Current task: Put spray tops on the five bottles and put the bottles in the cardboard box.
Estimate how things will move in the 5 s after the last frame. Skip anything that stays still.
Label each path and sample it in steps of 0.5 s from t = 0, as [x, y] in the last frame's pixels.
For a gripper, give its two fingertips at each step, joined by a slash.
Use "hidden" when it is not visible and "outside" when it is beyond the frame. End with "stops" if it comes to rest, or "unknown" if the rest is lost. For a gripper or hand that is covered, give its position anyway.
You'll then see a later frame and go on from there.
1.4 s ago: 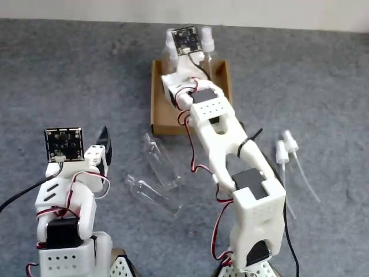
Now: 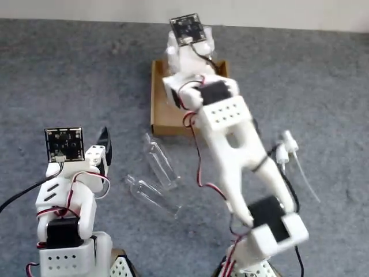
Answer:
white spray top with tube: [284, 172] [284, 172] [284, 172] [284, 172] [284, 172] [285, 172] [283, 170] [273, 163] [222, 167] [162, 173] [131, 174]
white spray top with tube: [299, 161] [299, 161] [299, 161] [299, 161] [299, 161] hidden hidden hidden hidden [148, 161] hidden
left gripper: [105, 126]/[78, 129] [105, 126]/[78, 129] [105, 126]/[78, 129] [105, 126]/[78, 129] [105, 126]/[78, 129] [106, 127]/[79, 130] [107, 129]/[80, 131] [107, 129]/[80, 131] [95, 133]/[69, 136] [81, 139]/[56, 143] [71, 145]/[48, 149]
right gripper: [169, 84]/[192, 78] [162, 120]/[184, 112] [156, 157]/[176, 145] [189, 164]/[209, 155] [247, 151]/[268, 149] [275, 148]/[293, 150] [278, 149]/[290, 151] [266, 138]/[278, 140] [213, 139]/[224, 138] [149, 144]/[160, 138] [120, 148]/[131, 141]

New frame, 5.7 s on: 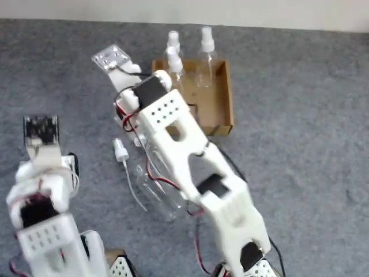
clear plastic bottle: [163, 162] [163, 162] [164, 162] [176, 167] [220, 179] [259, 174] [297, 170] [307, 166] [310, 164] [313, 163] [314, 162]
white spray top with tube: [126, 168] [126, 168] [126, 168] [126, 168] [126, 168] [126, 168] [126, 168] [117, 170] [108, 163] [103, 164] [100, 171]
left gripper: [72, 154]/[46, 157] [78, 148]/[53, 150] [79, 148]/[54, 150] [83, 149]/[58, 150] [100, 153]/[76, 151] [111, 151]/[89, 149] [122, 149]/[102, 147] [119, 148]/[109, 147] [116, 140]/[106, 138] [113, 138]/[102, 137] [110, 144]/[99, 142]
right gripper: [122, 129]/[142, 118] [155, 165]/[173, 152] [156, 166]/[173, 154] [169, 172]/[184, 163] [213, 184]/[229, 176] [249, 178]/[267, 175] [285, 173]/[304, 174] [294, 169]/[314, 171] [294, 163]/[315, 166] [292, 154]/[315, 157] [293, 146]/[316, 151]

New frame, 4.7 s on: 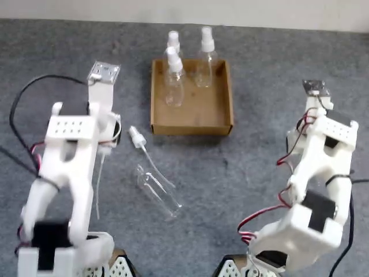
clear plastic bottle: [314, 164] [315, 160] hidden hidden hidden hidden [223, 205] [223, 205] [217, 204] hidden [156, 193]
white spray top with tube: [101, 167] [99, 174] [91, 163] [80, 142] [82, 134] [88, 130] [94, 125] [94, 125] [88, 129] [60, 124] [82, 133]
left gripper: [111, 140]/[100, 138] [110, 146]/[99, 145] [100, 135]/[88, 135] [84, 112]/[71, 114] [82, 108]/[70, 111] [82, 108]/[72, 113] [82, 109]/[74, 115] [84, 109]/[75, 116] [82, 111]/[73, 117] [58, 84]/[45, 88] [83, 100]/[61, 106]
right gripper: [291, 150]/[315, 154] [294, 144]/[317, 149] [273, 132]/[295, 135] [235, 117]/[257, 115] [219, 136]/[241, 131] [212, 164]/[232, 157] [205, 192]/[223, 182] [205, 192]/[223, 182] [196, 193]/[214, 183] [156, 190]/[170, 175] [134, 187]/[147, 172]

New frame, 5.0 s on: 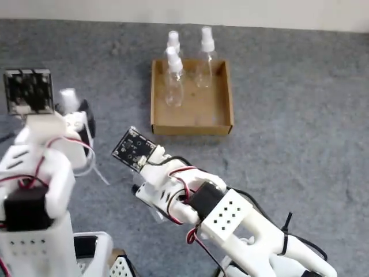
clear plastic bottle: [156, 193] [156, 193] [156, 192] [156, 186] [158, 181] [163, 176] [180, 154] [195, 123] [187, 126] [184, 142] [224, 176]
white spray top with tube: [82, 133] [94, 131] [106, 131] [120, 137] [134, 143] [146, 152] [169, 136] [186, 105] [181, 107] [174, 115] hidden
left gripper: [83, 100]/[61, 106] [97, 98]/[75, 103] [111, 97]/[89, 102] [124, 104]/[103, 108] [136, 113]/[116, 116] [150, 131]/[128, 130] [155, 136]/[127, 130] [160, 143]/[129, 134] [167, 149]/[134, 133] [171, 151]/[136, 130] [161, 140]/[127, 128]
right gripper: [134, 187]/[147, 172] [134, 189]/[148, 174] [135, 188]/[148, 173] [132, 180]/[148, 166] [133, 174]/[150, 160] [142, 173]/[161, 158] [154, 147]/[178, 134] [167, 109]/[195, 98] [161, 108]/[191, 98] [161, 111]/[192, 101] [203, 92]/[232, 87]

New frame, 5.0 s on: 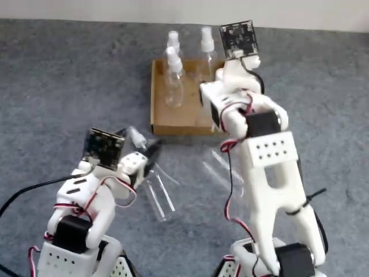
clear plastic bottle: [224, 176] [223, 184] [222, 187] [223, 187] [223, 186] [222, 185] [224, 185] hidden hidden hidden [362, 144]
left gripper: [161, 140]/[127, 128] [142, 129]/[118, 124] [133, 129]/[113, 127] [132, 138]/[111, 134] [131, 146]/[109, 142] [130, 149]/[108, 145] stops
right gripper: [203, 92]/[232, 87] [256, 115]/[287, 115] [271, 129]/[300, 129] [259, 136]/[287, 135] [247, 144]/[273, 141] [210, 174]/[232, 166] [213, 184]/[231, 175] [321, 160]/[337, 170] outside outside outside

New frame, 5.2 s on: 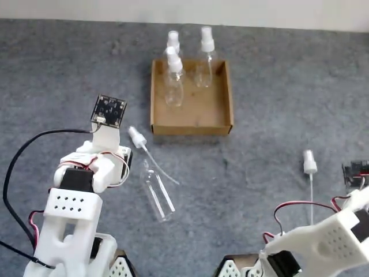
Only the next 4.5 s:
clear plastic bottle: hidden hidden hidden hidden hidden [350, 176] [342, 171] [329, 163] [321, 160] [321, 163]
left gripper: [131, 151]/[109, 147] [131, 151]/[109, 147] [131, 151]/[109, 147] [131, 151]/[109, 147] [133, 154]/[111, 150] [136, 161]/[115, 155] [138, 164]/[117, 158] stops
right gripper: outside outside outside outside outside [329, 163]/[346, 171] [320, 155]/[339, 163] [306, 142]/[326, 149] [297, 138]/[318, 145] [295, 149]/[317, 155]

